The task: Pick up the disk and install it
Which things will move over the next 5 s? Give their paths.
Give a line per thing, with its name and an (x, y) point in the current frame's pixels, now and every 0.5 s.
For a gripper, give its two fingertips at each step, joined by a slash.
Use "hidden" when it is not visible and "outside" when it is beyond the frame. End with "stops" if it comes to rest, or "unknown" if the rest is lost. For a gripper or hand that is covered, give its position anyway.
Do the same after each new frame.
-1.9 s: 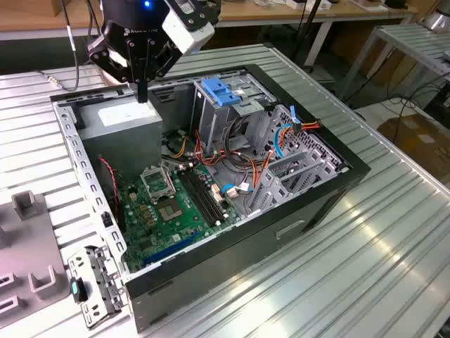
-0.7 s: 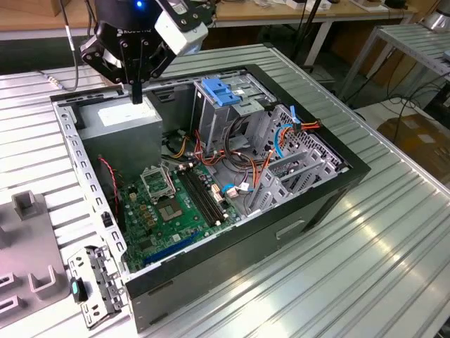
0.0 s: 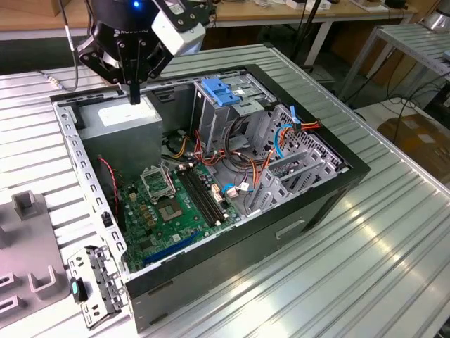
gripper: (136, 102)/(135, 103) (135, 103)/(134, 103) (134, 103)/(133, 103) (132, 103)/(132, 103) (132, 104)/(131, 104) (131, 104)/(130, 104) (130, 104)/(129, 104) stops

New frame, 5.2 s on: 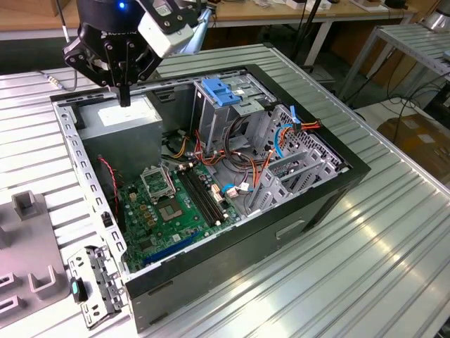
gripper: (126, 105)/(126, 105) (125, 105)/(125, 105) (124, 105)/(124, 105) (124, 106)/(123, 106) (123, 106)/(122, 106) (122, 106)/(121, 106) (120, 107)/(120, 107) (119, 107)/(118, 107) (117, 108)/(117, 108) stops

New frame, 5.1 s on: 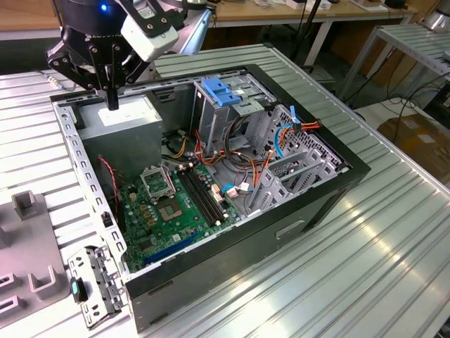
gripper: (115, 108)/(114, 108) (114, 109)/(114, 109) (113, 109)/(113, 109) (112, 109)/(112, 109) (111, 110)/(111, 110) (110, 110)/(109, 110) (109, 111)/(108, 111) (106, 111)/(106, 111) (99, 113)/(99, 113) (94, 114)/(94, 114) (90, 115)/(90, 115)

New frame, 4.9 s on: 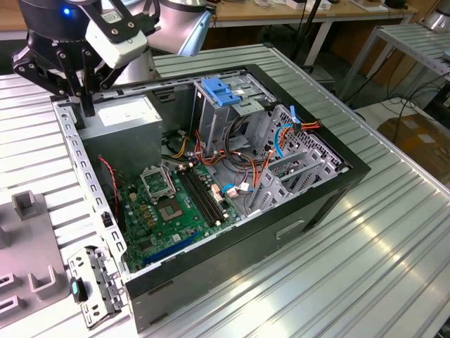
gripper: (91, 115)/(91, 115) (87, 116)/(86, 116) (83, 117)/(82, 117) (79, 118)/(79, 118) (74, 119)/(74, 119) (68, 121)/(68, 121) (64, 122)/(63, 122) (60, 123)/(60, 123) (55, 124)/(54, 124) (51, 125)/(51, 125) (45, 127)/(45, 127)

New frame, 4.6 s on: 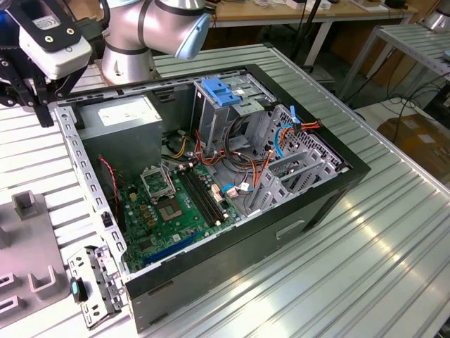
gripper: (50, 125)/(49, 126) (44, 127)/(44, 127) (40, 128)/(39, 128) (34, 130)/(33, 130) (30, 131)/(29, 131) (24, 133)/(23, 133) (20, 134)/(19, 134) (15, 136)/(15, 136) (11, 137)/(11, 137) (7, 139)/(6, 139) outside

